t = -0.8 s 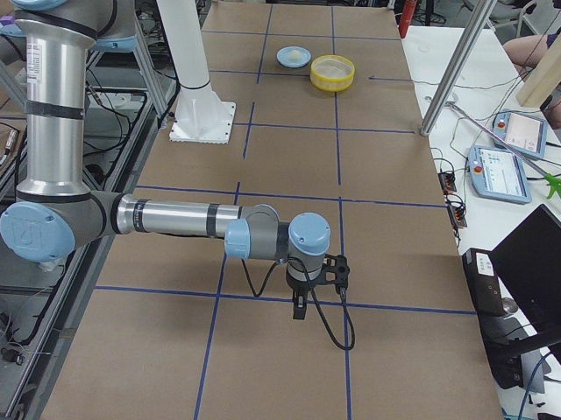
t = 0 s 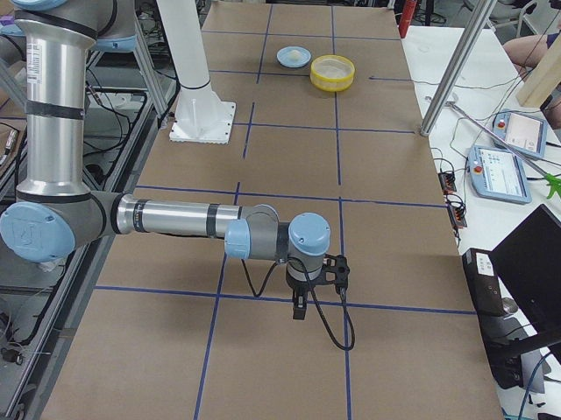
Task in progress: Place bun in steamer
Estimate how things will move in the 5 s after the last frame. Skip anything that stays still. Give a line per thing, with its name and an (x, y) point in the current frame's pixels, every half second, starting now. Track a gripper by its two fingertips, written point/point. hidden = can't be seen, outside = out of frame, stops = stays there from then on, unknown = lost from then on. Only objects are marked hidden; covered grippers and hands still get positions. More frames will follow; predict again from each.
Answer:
white bun: (294, 55) (294, 55) (294, 55) (294, 55) (294, 55) (294, 55) (294, 55) (294, 55) (297, 53) (313, 49) (325, 52)
robot's left gripper: outside/(315, 1) (313, 11)/(312, 14) (310, 25)/(308, 30) (300, 41)/(300, 47) (294, 52)/(293, 58) (292, 56)/(290, 63) (293, 57)/(292, 64) (293, 60)/(292, 63) (294, 59)/(294, 62) (309, 52)/(309, 55) (333, 58)/(334, 61)

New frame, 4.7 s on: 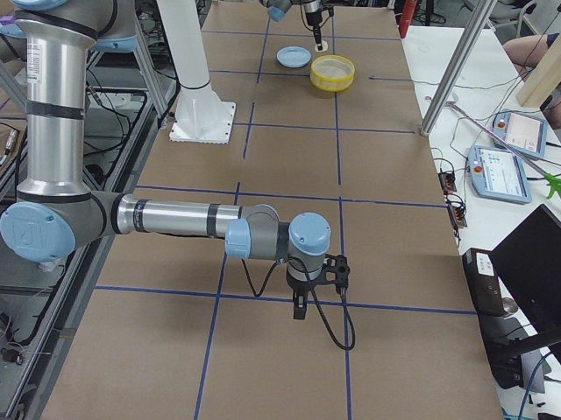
white bun: (322, 46) (328, 56) (334, 66) (332, 68) stops
robot's left gripper: (320, 52)/(320, 54) (337, 62)/(337, 65) (331, 70)/(332, 74) (329, 72)/(330, 76) (328, 73)/(329, 77) (327, 72)/(328, 77) (329, 67)/(331, 74) (343, 32)/(343, 40) (339, 7)/(337, 13) outside/(333, 3) outside/(332, 2)

